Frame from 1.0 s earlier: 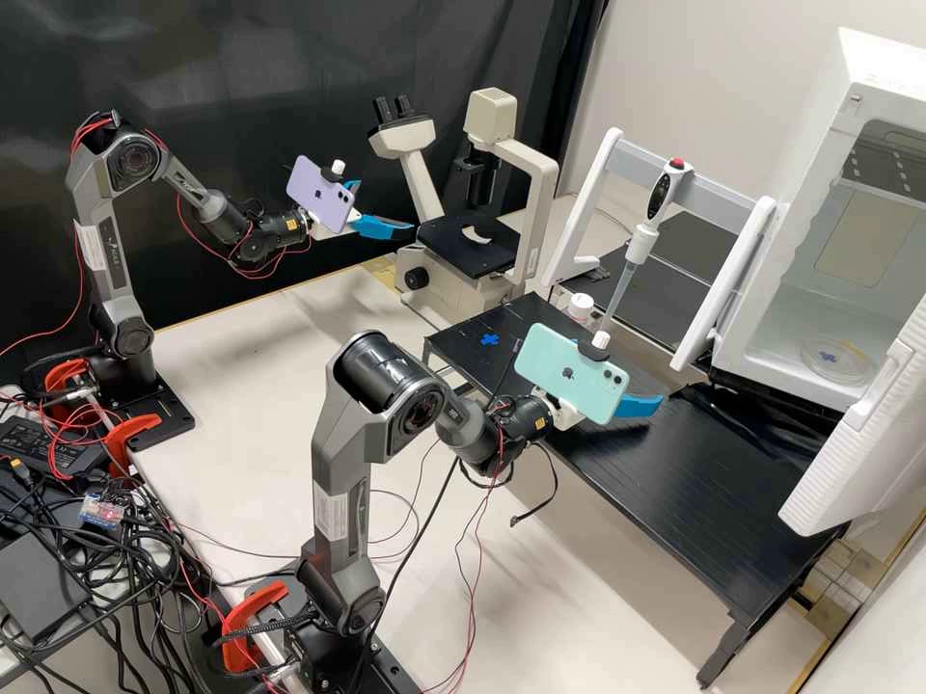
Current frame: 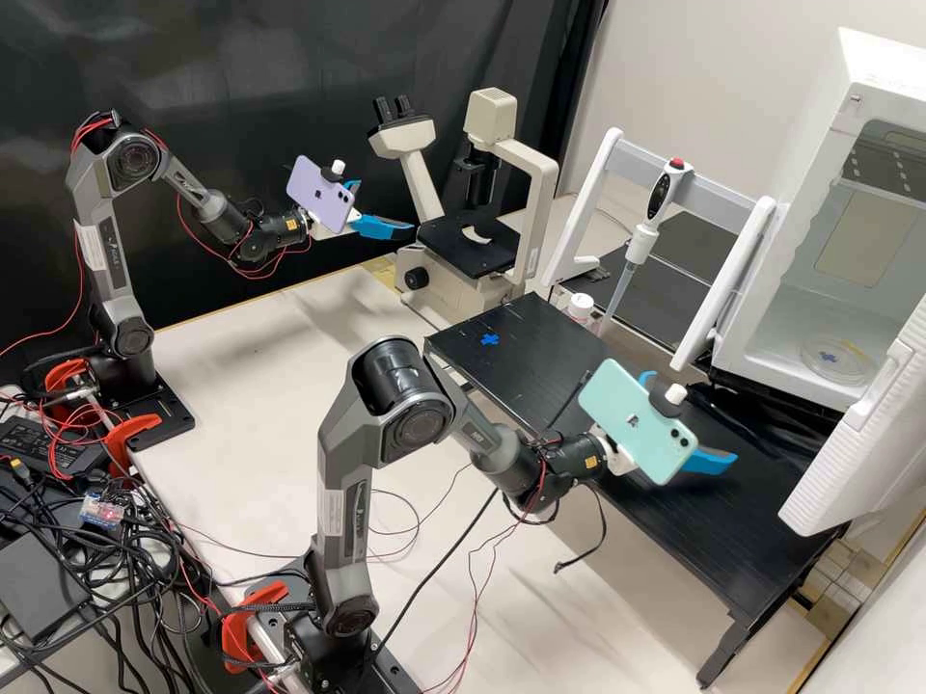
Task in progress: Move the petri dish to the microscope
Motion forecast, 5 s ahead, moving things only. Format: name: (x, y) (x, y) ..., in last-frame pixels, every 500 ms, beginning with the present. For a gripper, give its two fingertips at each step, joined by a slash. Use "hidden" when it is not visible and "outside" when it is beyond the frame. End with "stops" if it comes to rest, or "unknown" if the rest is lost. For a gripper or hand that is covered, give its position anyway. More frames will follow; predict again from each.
clear petri dish: (838, 360) (838, 360) (838, 360) (838, 360) (838, 360) (838, 360) (838, 360) (830, 363) (788, 376) (747, 389) (657, 348)
robot's right gripper: (730, 460)/(662, 384) (814, 469)/(748, 385) (873, 429)/(801, 351) (884, 389)/(809, 321) (880, 388)/(806, 327) (870, 382)/(823, 343) (875, 381)/(825, 342) (876, 396)/(829, 354) (865, 406)/(816, 362) (800, 422)/(753, 371) (706, 364)/(653, 322)

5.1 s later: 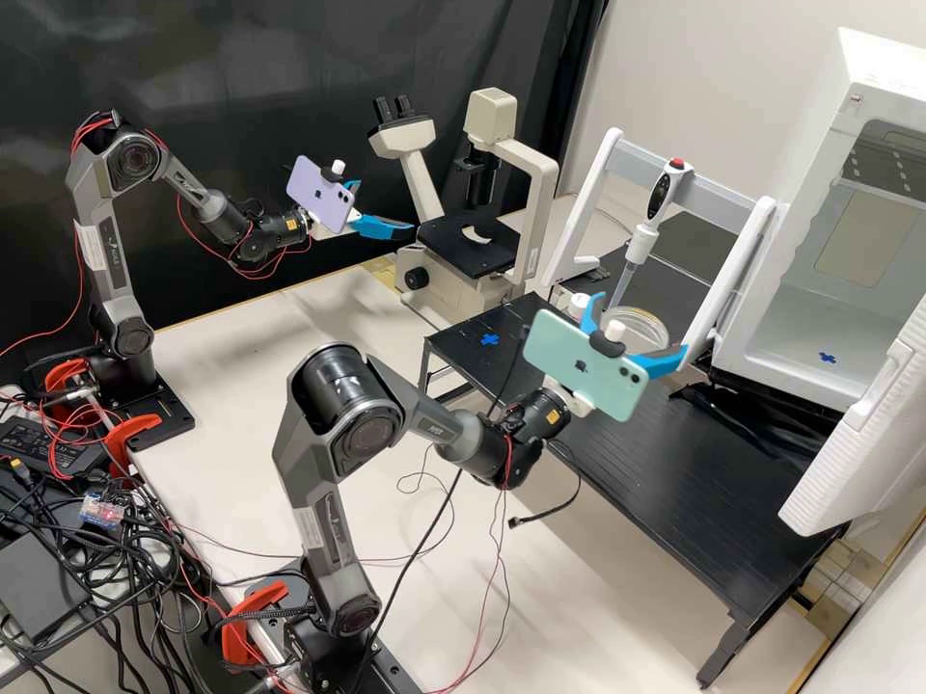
clear petri dish: (632, 333) (511, 267) (450, 223) (430, 218) hidden hidden hidden hidden hidden hidden (469, 231)
robot's right gripper: (676, 346)/(621, 309) (554, 265)/(494, 250) (486, 212)/(426, 208) (458, 214)/(404, 216) (492, 233)/(443, 231) (500, 227)/(452, 220) (493, 238)/(446, 229) (509, 244)/(437, 232) (513, 251)/(441, 239) (524, 261)/(445, 248) (593, 284)/(505, 255)

